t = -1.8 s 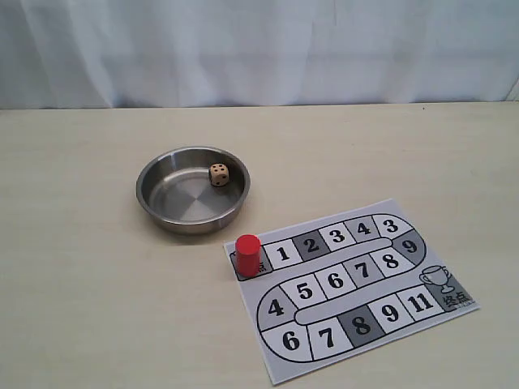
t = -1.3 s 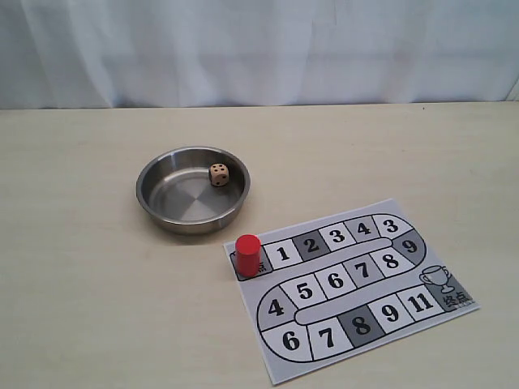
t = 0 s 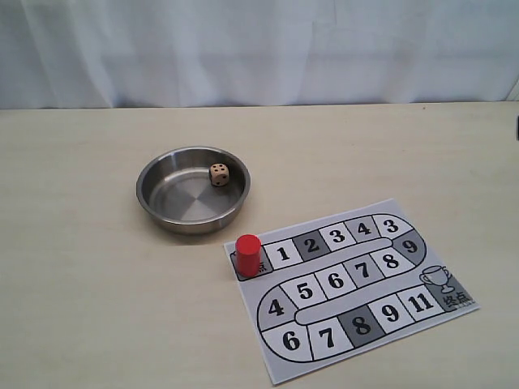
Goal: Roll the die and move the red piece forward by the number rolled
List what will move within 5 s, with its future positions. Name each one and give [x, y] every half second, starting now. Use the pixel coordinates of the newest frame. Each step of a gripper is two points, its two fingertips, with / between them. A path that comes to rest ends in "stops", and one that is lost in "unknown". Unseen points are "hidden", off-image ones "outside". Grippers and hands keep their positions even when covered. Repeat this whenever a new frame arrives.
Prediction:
steel bowl: [193, 190] [193, 190] [193, 190] [193, 190] [193, 190] [193, 190] [193, 190] [195, 190] [199, 190] [202, 189] [204, 187]
robot's right gripper: outside [406, 132]/[439, 121] [280, 132]/[314, 124] [199, 148]/[234, 139] [178, 155]/[217, 168] [189, 155]/[220, 172] [196, 158]/[226, 175] [200, 167]/[228, 185] [202, 170]/[229, 189] [212, 169]/[232, 184] [214, 172]/[223, 178]

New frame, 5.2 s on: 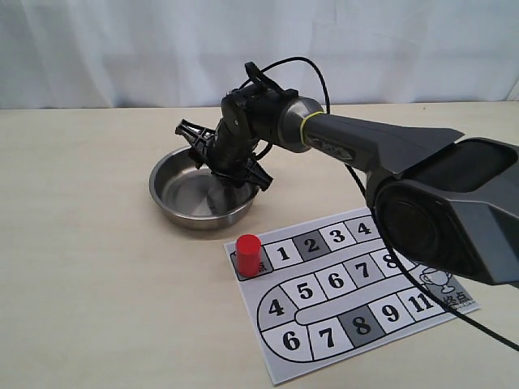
wooden die: hidden [225, 168] [227, 167] [226, 166] [225, 166] [215, 160] [203, 154] [223, 150] [289, 170] [418, 182] [503, 173]
robot's right gripper: [203, 165]/[228, 182] [213, 155]/[244, 170] [214, 160]/[244, 175] [209, 158]/[239, 173] [211, 157]/[239, 170] [203, 159]/[227, 166] [195, 149]/[222, 154] [205, 147]/[234, 145] [248, 170]/[277, 164] [398, 181]/[429, 174] [488, 172]/outside

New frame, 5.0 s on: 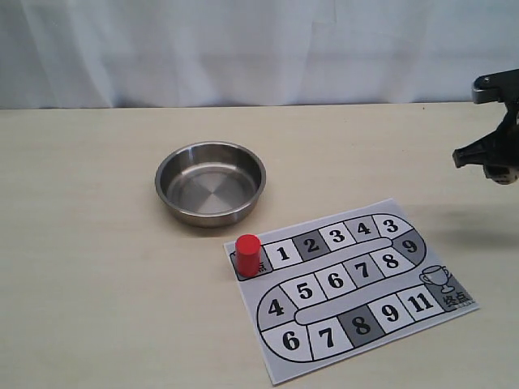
wooden die: [503, 173] [478, 182] [392, 205] [357, 214] [357, 214] [357, 214] [357, 214] hidden hidden hidden [357, 214]
robot's right gripper: [488, 172]/outside [466, 178]/[497, 178] [388, 165]/[431, 171] [408, 170]/[436, 175] [410, 188]/[413, 188] [381, 214]/[384, 213] [366, 234]/[368, 234] [362, 233]/[365, 232] [362, 233]/[365, 233] [363, 232]/[365, 232] [284, 227]/[321, 216]

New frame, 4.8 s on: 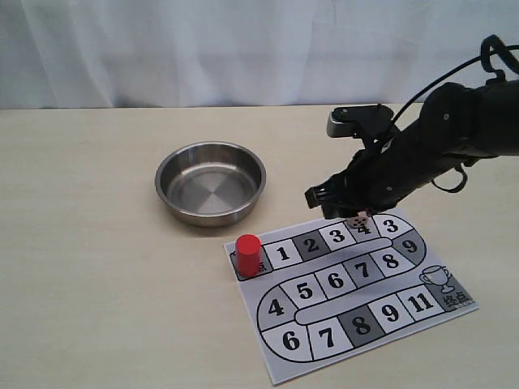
red cylinder piece: [248, 254] [248, 254] [248, 254] [248, 254] [249, 256] [259, 246] [271, 234] [278, 238] [279, 243] stops
robot's right gripper: [326, 212]/[348, 208] [245, 228]/[283, 212] [222, 243]/[259, 224] [224, 255]/[260, 236] [225, 257]/[260, 237] [229, 242]/[252, 229] [258, 218]/[281, 208] [264, 242]/[286, 231] [259, 247]/[291, 231] [254, 229]/[291, 212] [261, 186]/[282, 178]

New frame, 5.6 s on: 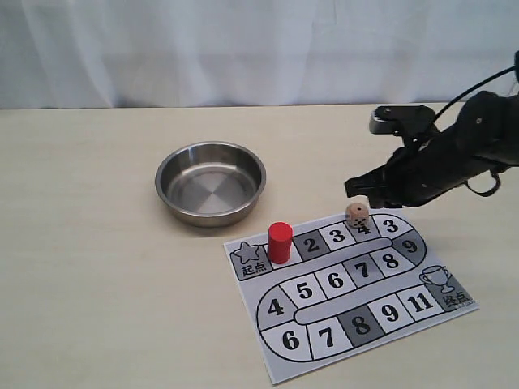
robot's right gripper: [369, 202]/[375, 201] [423, 205]/[426, 205] [445, 187]/[448, 186] outside outside outside outside outside outside outside outside

